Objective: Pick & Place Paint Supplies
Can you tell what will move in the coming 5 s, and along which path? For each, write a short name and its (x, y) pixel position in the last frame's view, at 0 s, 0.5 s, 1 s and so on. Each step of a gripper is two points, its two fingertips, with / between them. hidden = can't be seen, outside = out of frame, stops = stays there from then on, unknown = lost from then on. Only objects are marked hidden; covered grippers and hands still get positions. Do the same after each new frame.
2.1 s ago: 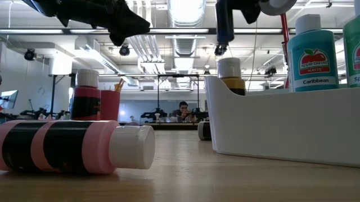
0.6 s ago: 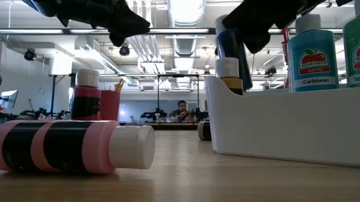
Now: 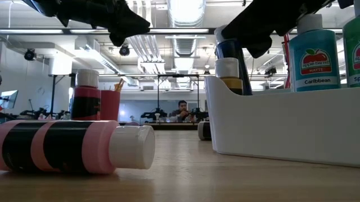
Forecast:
dark blue paint bottle: (233, 63) (238, 72) (238, 70) (238, 71) (237, 72) (237, 72) (235, 75) (256, 90) (269, 99) stops
robot's right gripper: (221, 38)/(219, 45) (226, 46)/(223, 53) (226, 46)/(223, 53) (226, 46)/(223, 54) (225, 47)/(222, 54) (224, 47)/(221, 55) (227, 51)/(224, 59) (227, 50)/(223, 60) (226, 52)/(224, 58) (235, 49)/(233, 52) (243, 27)/(238, 36)

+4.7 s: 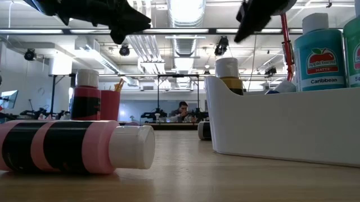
turquoise paint bottle: (321, 79) (321, 79) (321, 79) (321, 79) (324, 78) (328, 77) (330, 76) (328, 77) stops
robot's left gripper: (150, 27)/(151, 22) (148, 36)/(148, 31) (143, 43)/(144, 38) (143, 43)/(143, 38) (143, 43)/(143, 38) (143, 43)/(143, 38) (143, 43)/(143, 38) (143, 43)/(143, 38) (143, 43)/(143, 38) (143, 43)/(144, 38) (145, 36)/(145, 30)
robot's right gripper: (239, 39)/(237, 44) (244, 44)/(239, 51) (256, 64)/(252, 66) (266, 71)/(261, 72) (270, 72)/(265, 75) (285, 83)/(279, 83) (296, 93)/(286, 92) (292, 94)/(283, 93) (289, 94)/(286, 93) (287, 92)/(284, 92) (268, 97)/(258, 98)

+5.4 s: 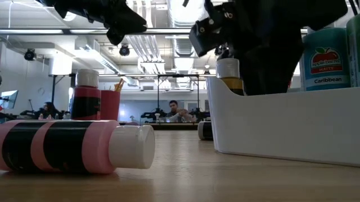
dark blue paint bottle: hidden hidden hidden hidden (263, 72) (249, 63) (225, 39) (211, 14) hidden hidden hidden
turquoise paint bottle: (326, 78) (330, 77) (331, 77) (333, 77) stops
robot's left gripper: (146, 30)/(146, 24) (146, 30)/(146, 24) (146, 30)/(146, 24) (146, 30)/(146, 24) (146, 30)/(146, 24) (146, 30)/(146, 24) (146, 30)/(146, 24) (151, 32)/(151, 23) (188, 6)/outside outside outside
robot's right gripper: (273, 111)/(259, 110) (278, 129)/(264, 126) (276, 141)/(260, 136) (271, 126)/(265, 124) (265, 95)/(259, 96) (254, 58)/(249, 60) (227, 51)/(222, 49) outside outside outside outside

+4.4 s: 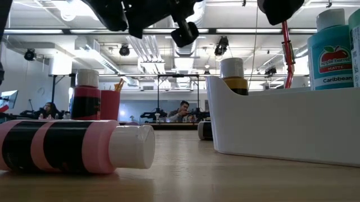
dark blue paint bottle: hidden hidden hidden hidden hidden hidden hidden hidden (238, 1) (267, 12) (267, 30)
robot's left gripper: outside outside outside outside outside outside outside outside outside outside (261, 15)/(259, 8)

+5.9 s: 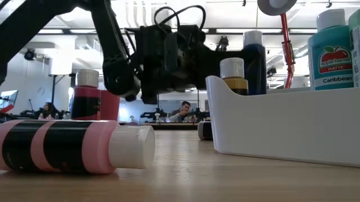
dark blue paint bottle: (255, 67) (255, 78) (255, 85) (254, 98) (251, 102) hidden hidden hidden hidden hidden hidden
white plastic caddy: (287, 123) (287, 123) (287, 123) (287, 123) (287, 123) (290, 123) (294, 123) (297, 123) stops
yellow paint bottle: (233, 101) (233, 101) (233, 101) (233, 101) (234, 101) (239, 100) (246, 99) (253, 98) stops
turquoise paint bottle: (335, 77) (335, 77) (335, 77) (335, 77) (335, 77) (337, 77) (340, 76) stops
robot's left gripper: (253, 55)/(250, 50) (254, 63)/(251, 59) (255, 78)/(252, 73) (255, 81)/(251, 74) (255, 84)/(251, 76) (255, 83)/(249, 74) (253, 79)/(243, 68) (255, 63)/(243, 50) (240, 18)/(225, 2) (180, 19)/(173, 7) outside

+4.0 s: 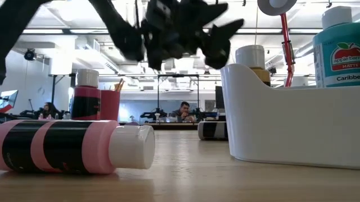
robot's left gripper: (240, 18)/(225, 2) (180, 19)/(173, 7) outside outside outside outside outside outside outside outside outside

